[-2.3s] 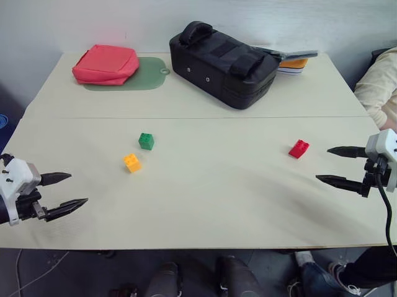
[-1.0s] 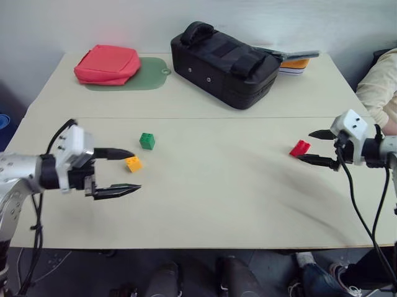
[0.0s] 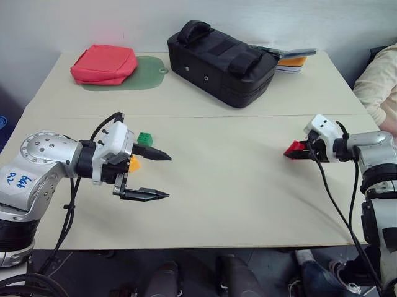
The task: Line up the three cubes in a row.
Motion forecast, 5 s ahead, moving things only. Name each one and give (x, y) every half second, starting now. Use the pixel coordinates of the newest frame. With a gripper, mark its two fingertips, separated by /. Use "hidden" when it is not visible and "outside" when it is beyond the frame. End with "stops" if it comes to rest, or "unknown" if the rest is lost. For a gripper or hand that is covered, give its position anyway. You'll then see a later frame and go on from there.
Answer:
red cube: (295, 150) (275, 177) (257, 203) (254, 207) (254, 210) (254, 210) (257, 211) stops
left gripper: (172, 159)/(169, 195) (175, 174)/(168, 212) (179, 186)/(168, 226) (179, 184)/(169, 223) (173, 183)/(169, 219) (68, 196)/(91, 212) (107, 143)/(130, 155) (137, 125)/(154, 137) (149, 129)/(161, 141) (150, 130)/(159, 141) (153, 128)/(162, 139)
right gripper: (293, 143)/(284, 155) (271, 170)/(267, 184) (250, 196)/(251, 212) (247, 200)/(249, 216) (251, 186)/(257, 218) (266, 148)/(268, 182) (259, 145)/(259, 178) (253, 142)/(251, 175) (248, 141)/(246, 176) (247, 145)/(245, 181) (249, 152)/(248, 189)

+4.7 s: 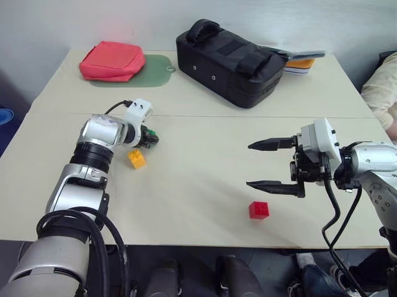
green cube: (149, 137) (162, 155) (186, 191) (197, 201) (200, 206) stops
yellow cube: (137, 159) (137, 159) hidden (141, 158) (141, 158) hidden hidden (140, 158) (139, 158) (136, 161) (132, 181)
left gripper: (149, 130)/(158, 140) (169, 151)/(173, 163) (197, 188)/(194, 202) (207, 198)/(204, 212) (208, 201)/(207, 220) (201, 166)/(204, 194) (127, 172)/(140, 195) (97, 166)/(113, 187) (123, 155)/(135, 174) (139, 153)/(146, 168) (140, 177)/(139, 191)
right gripper: (247, 147)/(246, 183) (252, 162)/(252, 199) (257, 180)/(259, 217) (257, 187)/(260, 224) (257, 186)/(260, 223) (258, 181)/(261, 219) (256, 167)/(259, 203) (253, 159)/(256, 194) (251, 162)/(252, 197) (249, 164)/(249, 199) (248, 167)/(249, 203)

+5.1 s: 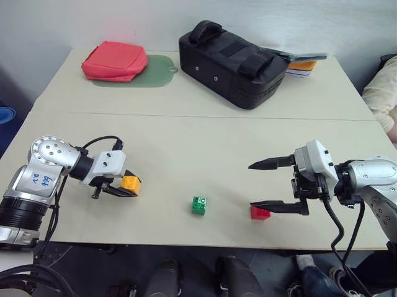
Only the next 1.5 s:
yellow cube: (131, 185) (143, 194) (145, 199) (146, 199)
left gripper: (141, 182)/(138, 196) (153, 191)/(148, 204) (156, 194)/(148, 215) (125, 179)/(120, 210)
right gripper: (248, 168)/(249, 204) (247, 171)/(249, 207) (248, 173)/(250, 209) (282, 179)/(286, 217)

